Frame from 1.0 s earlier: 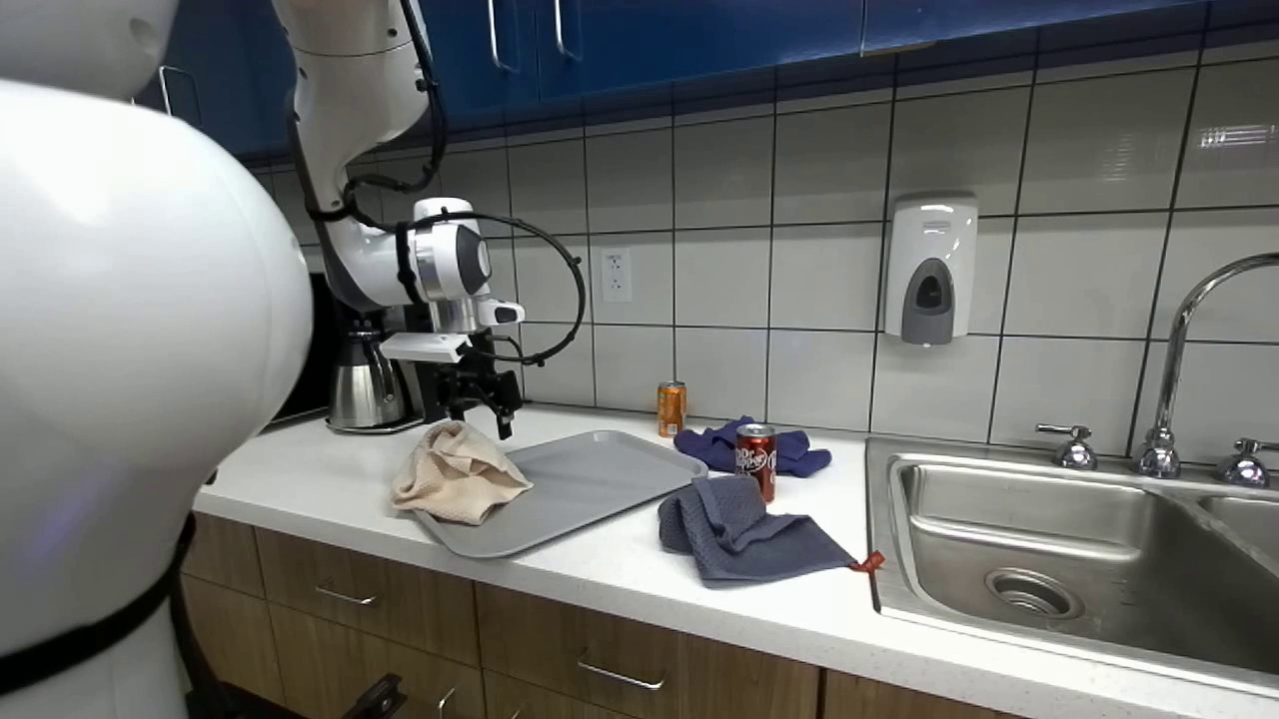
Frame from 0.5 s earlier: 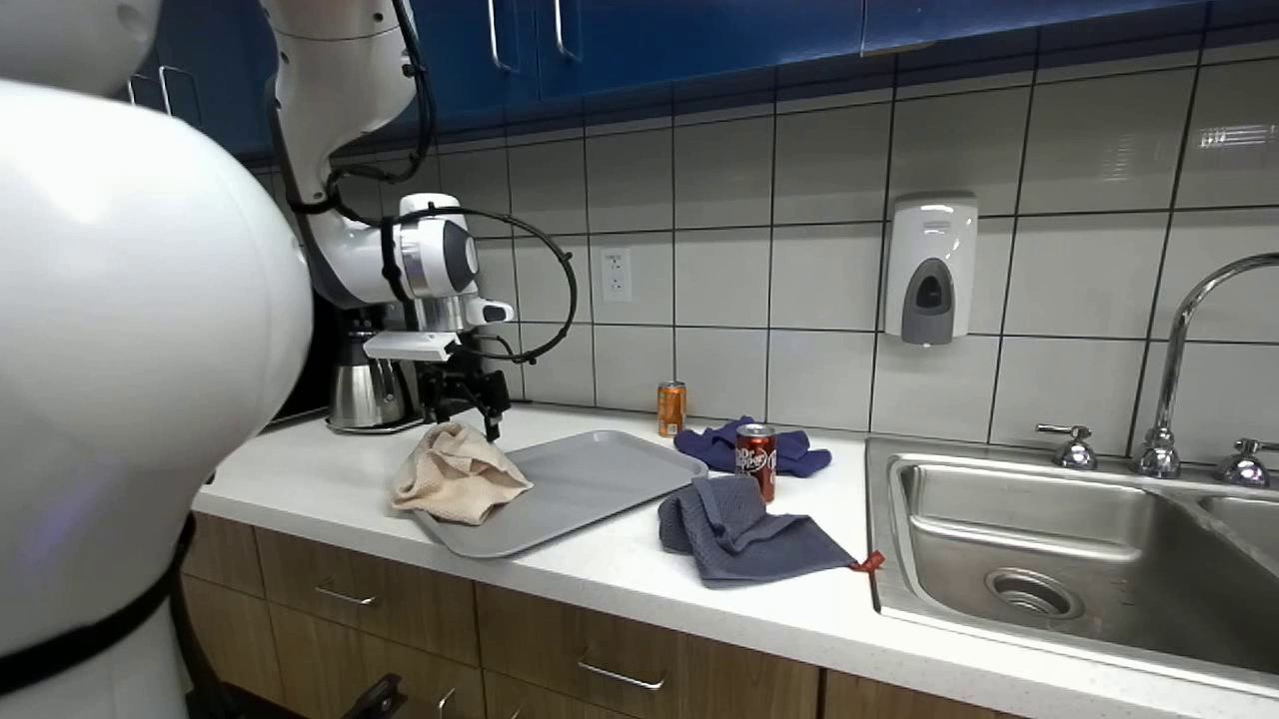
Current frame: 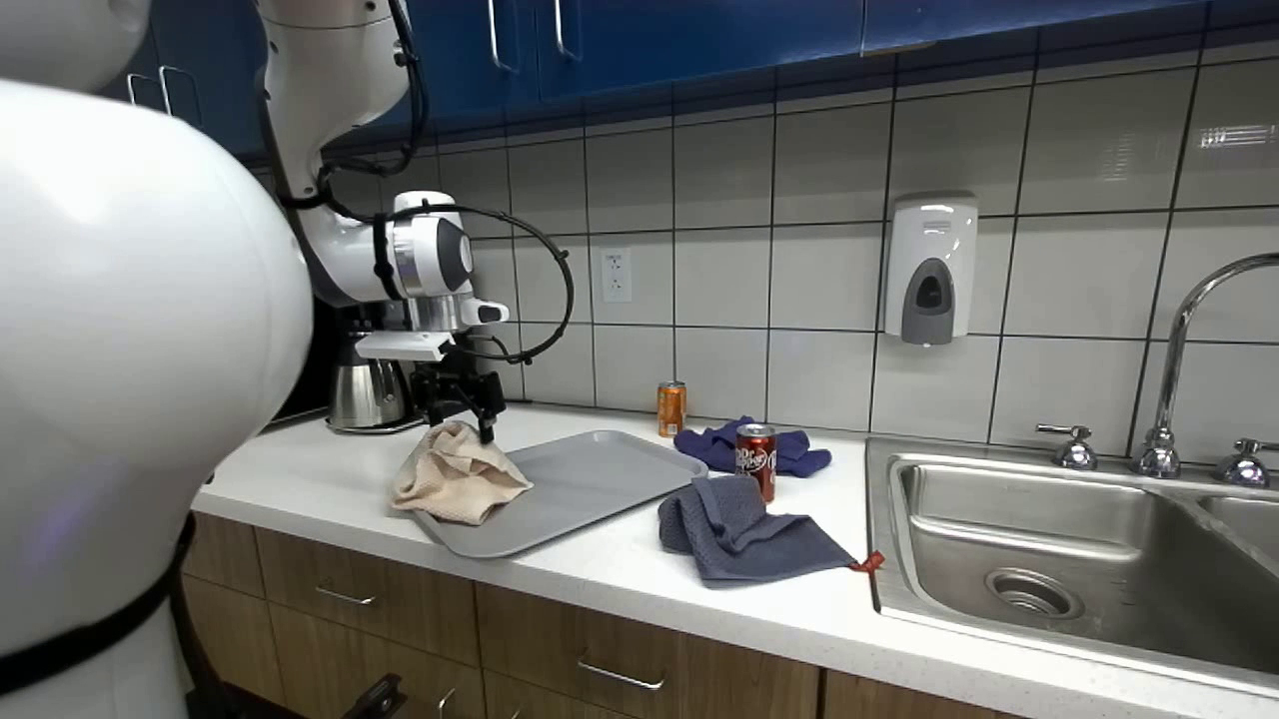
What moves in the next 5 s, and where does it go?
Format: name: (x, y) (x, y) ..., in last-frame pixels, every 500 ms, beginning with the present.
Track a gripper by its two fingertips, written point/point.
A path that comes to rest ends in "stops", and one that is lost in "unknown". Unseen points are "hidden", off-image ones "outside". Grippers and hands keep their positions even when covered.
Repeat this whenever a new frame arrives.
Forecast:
beige cloth: (460, 475) (460, 475) (460, 472) (462, 462) (460, 449) (440, 430) (413, 422) (390, 421) (381, 432) (378, 440) (374, 443)
gripper: (488, 440)/(440, 437) (483, 447)/(437, 444) (470, 454)/(451, 452) (464, 444)/(460, 444) (464, 413)/(460, 412) (441, 394)/(437, 394) (411, 387)/(406, 386) (388, 386)/(383, 386) (378, 399)/(373, 399) (376, 414)/(371, 414) (390, 410)/(361, 409)

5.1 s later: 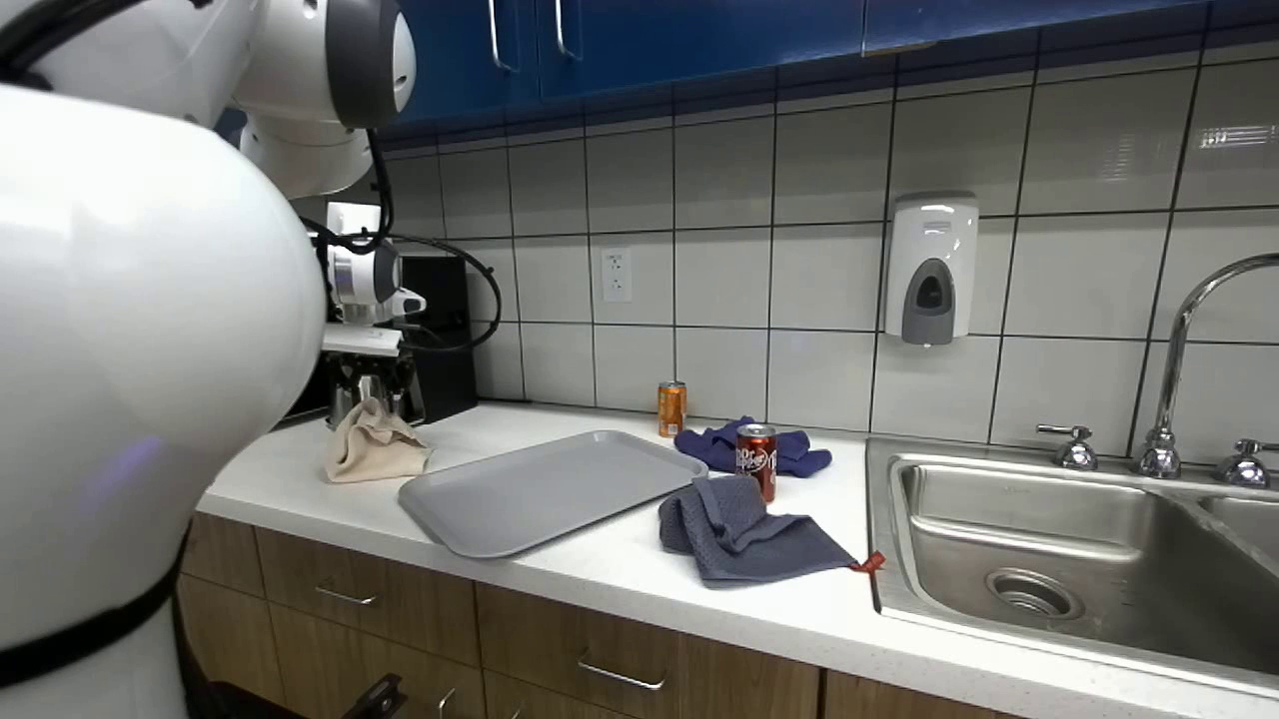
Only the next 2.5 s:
gripper: (393, 408)/(360, 407) (412, 396)/(360, 394) (425, 386)/(374, 385) (443, 380)/(391, 380) (463, 375)/(411, 374) (483, 370)/(431, 369)

